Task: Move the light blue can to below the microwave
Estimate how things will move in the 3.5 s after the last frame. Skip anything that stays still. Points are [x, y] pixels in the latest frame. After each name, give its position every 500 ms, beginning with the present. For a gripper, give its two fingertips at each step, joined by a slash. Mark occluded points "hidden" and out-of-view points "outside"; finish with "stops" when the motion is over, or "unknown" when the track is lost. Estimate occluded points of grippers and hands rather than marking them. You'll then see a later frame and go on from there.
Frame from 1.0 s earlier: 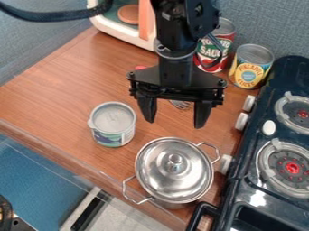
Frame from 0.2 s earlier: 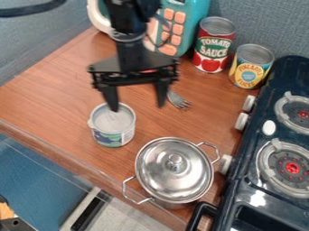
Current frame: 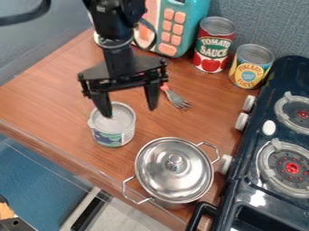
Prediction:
light blue tuna can: [113, 124] [113, 124] [113, 124] [112, 121] [105, 98] [92, 72] [81, 48] [81, 45]
black robot gripper: [108, 117]/[152, 109] [105, 147]/[147, 136] [102, 153]/[142, 142] [103, 144]/[141, 136] [98, 118]/[133, 109] [88, 86]/[118, 77] [80, 58]/[106, 49] [81, 54]/[106, 44]

